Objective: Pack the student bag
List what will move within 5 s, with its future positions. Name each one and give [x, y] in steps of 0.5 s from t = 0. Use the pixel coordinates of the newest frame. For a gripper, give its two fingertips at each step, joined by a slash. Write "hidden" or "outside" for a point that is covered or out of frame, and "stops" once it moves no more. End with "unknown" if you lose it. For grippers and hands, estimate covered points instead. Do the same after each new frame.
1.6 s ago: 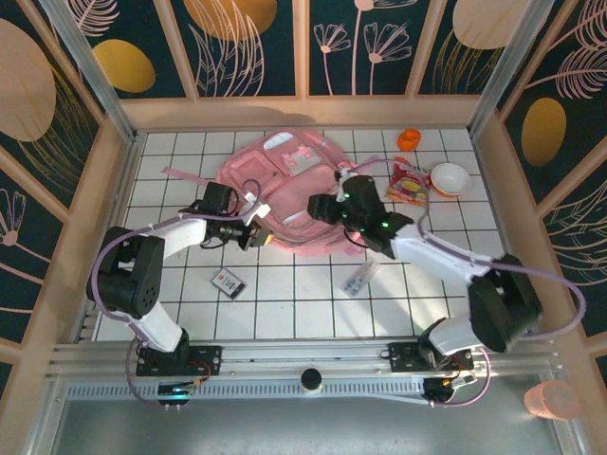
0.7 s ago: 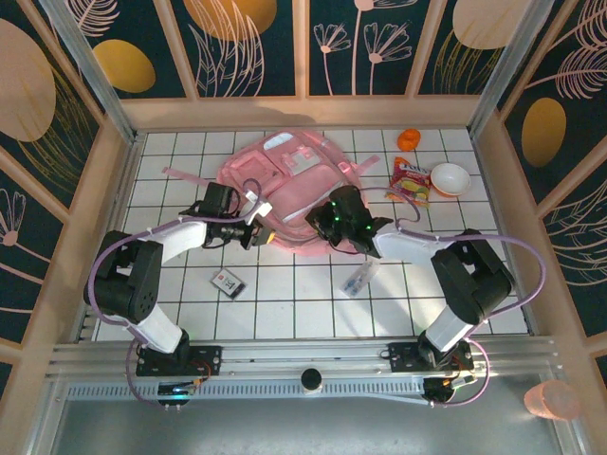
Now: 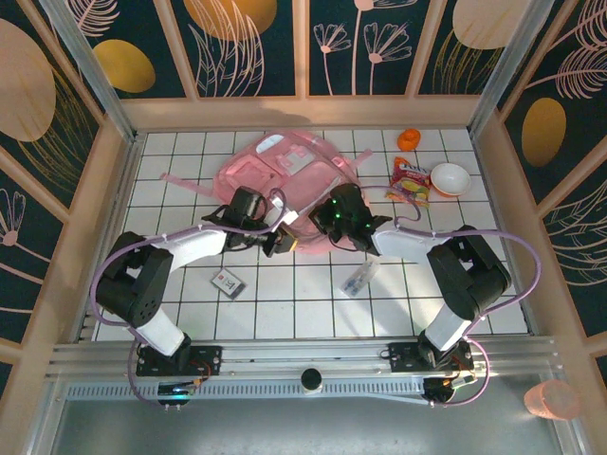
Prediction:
pink backpack: [286, 191] [286, 192] [286, 194] [286, 194] [284, 196] [285, 195] [286, 194] [284, 194] [282, 194] [280, 196] [277, 198]
robot's left gripper: [296, 242]/[296, 243] [292, 213]/[303, 234] [280, 199]/[290, 227] [285, 213]/[286, 215] [288, 220]/[288, 220] [292, 218]/[292, 218] [291, 217]/[291, 217] [289, 215]/[289, 215] [289, 216]/[289, 216] [286, 216]/[286, 217] [284, 221]/[284, 222]
robot's right gripper: [310, 217]/[310, 217] [306, 201]/[306, 201] [307, 197]/[307, 197] [307, 196]/[307, 196] [323, 197]/[334, 200] [313, 234]/[327, 233] [313, 227]/[317, 226] [334, 217]/[334, 217] [324, 205]/[335, 209] [315, 199]/[324, 205] [325, 199]/[333, 207]

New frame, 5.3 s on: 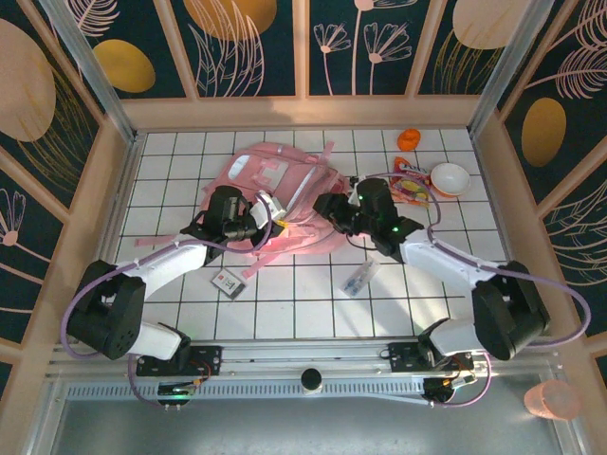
robot's left gripper: [284, 221]/[284, 222] [284, 211]/[293, 226] [287, 200]/[298, 218] [293, 207]/[294, 208] [292, 202]/[292, 203] [292, 202]/[292, 203] [291, 202]/[292, 202] [290, 200]/[290, 200] [283, 203]/[291, 223] [294, 223]/[296, 230] [296, 228]/[296, 228]
robot's right gripper: [314, 205]/[321, 212] [310, 208]/[310, 209] [309, 208]/[309, 208] [314, 205]/[323, 208] [312, 234]/[323, 225] [303, 228]/[311, 219] [299, 222]/[302, 219] [304, 221]/[305, 221] [312, 224]/[313, 224] [310, 229]/[310, 229] [313, 232]/[315, 232]

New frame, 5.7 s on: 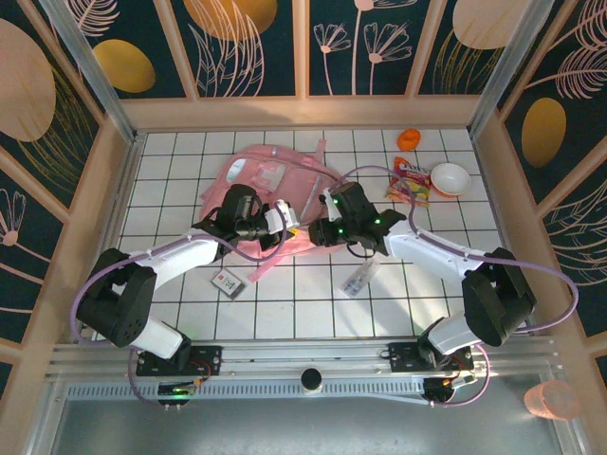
robot's right gripper: [312, 234]/[321, 232] [321, 232]/[322, 232] [326, 227]/[327, 227] [319, 233]/[328, 232] [323, 233]/[328, 233] [323, 233]/[330, 233] [327, 231]/[336, 231] [327, 232]/[329, 232] [335, 224]/[338, 223] [324, 227]/[336, 223] [318, 228]/[322, 226]

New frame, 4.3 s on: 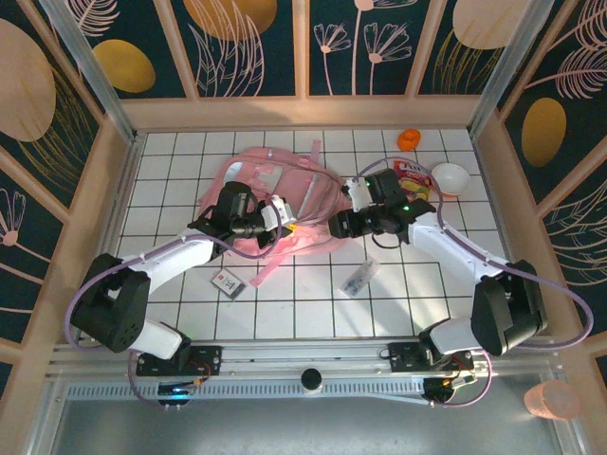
robot's left gripper: [294, 223]/[294, 223] [294, 223]/[294, 223] [294, 223]/[294, 223] [293, 220]/[293, 220] [270, 209]/[281, 221] [227, 228]/[244, 223] [233, 205]/[249, 195] [233, 210]/[245, 191] [249, 237]/[256, 218] [253, 228]/[253, 228] [243, 224]/[243, 224]
robot's right gripper: [329, 228]/[340, 225] [317, 229]/[327, 224] [320, 228]/[326, 226] [332, 221]/[332, 221] [328, 234]/[328, 234] [313, 242]/[313, 242] [287, 250]/[287, 250] [270, 239]/[270, 239] [268, 239]/[268, 239] [275, 242]/[275, 242] [304, 232]/[304, 232]

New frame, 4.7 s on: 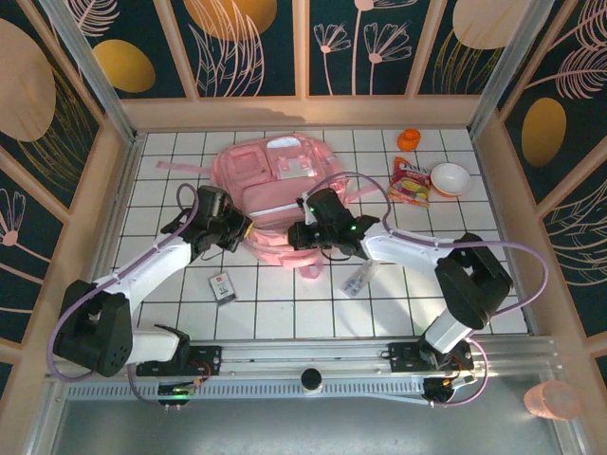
robot's left gripper: [247, 225]/[247, 225] [242, 220]/[242, 220] [213, 206]/[226, 195] [220, 181]/[237, 186] [275, 210]/[281, 233] [288, 221]/[289, 235] [289, 226]/[289, 226] [280, 218]/[283, 236] [291, 215]/[295, 240] [292, 223]/[293, 225] [286, 220]/[286, 221]
robot's right gripper: [291, 237]/[291, 237] [309, 227]/[309, 227] [301, 236]/[301, 236] [302, 235]/[302, 235] [301, 235]/[301, 235] [300, 234]/[300, 234] [311, 230]/[311, 230] [313, 234]/[313, 234] [311, 234]/[311, 234] [313, 230]/[313, 230] [317, 224]/[317, 224]

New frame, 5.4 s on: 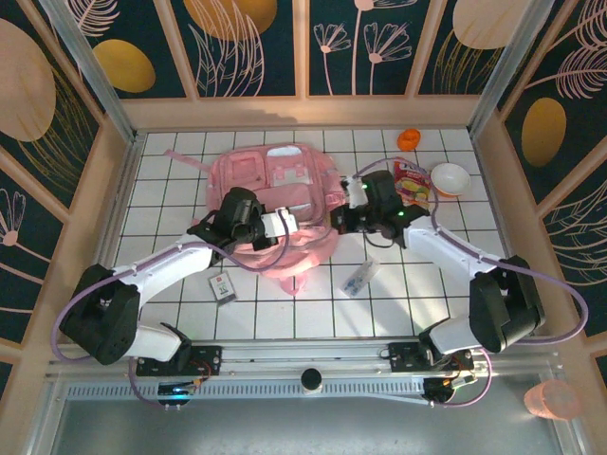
robot's left gripper: [284, 222]/[285, 224] [278, 215]/[283, 232] [280, 202]/[287, 229] [281, 218]/[283, 229] [276, 201]/[277, 202] stops
robot's right gripper: [329, 219]/[330, 219] [328, 221]/[335, 220] [324, 222]/[334, 220] [329, 221]/[339, 218] [334, 218]/[348, 207] [319, 228]/[327, 213] [312, 230]/[318, 215] [308, 226]/[309, 222] [303, 225]/[306, 219] [302, 220]/[303, 219] [297, 227]/[300, 225]

